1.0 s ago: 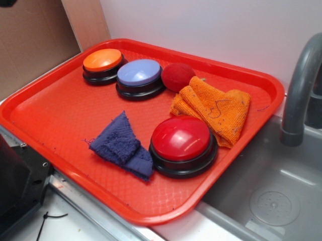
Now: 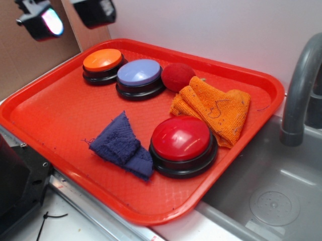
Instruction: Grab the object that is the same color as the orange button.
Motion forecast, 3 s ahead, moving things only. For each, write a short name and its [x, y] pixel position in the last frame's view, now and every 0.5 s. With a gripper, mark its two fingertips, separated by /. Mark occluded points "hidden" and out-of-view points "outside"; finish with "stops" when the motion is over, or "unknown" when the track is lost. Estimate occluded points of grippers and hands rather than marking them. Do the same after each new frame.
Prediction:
orange cloth: [213, 109] [213, 109] [213, 109] [214, 110] [215, 111] [177, 90] [135, 49]
robot's right gripper: [60, 36]/[101, 25] [133, 63]/[175, 43] [170, 99]/[211, 87] [184, 107]/[214, 101] [191, 106]/[204, 104] [171, 79]/[183, 78] [134, 30]/[144, 30]

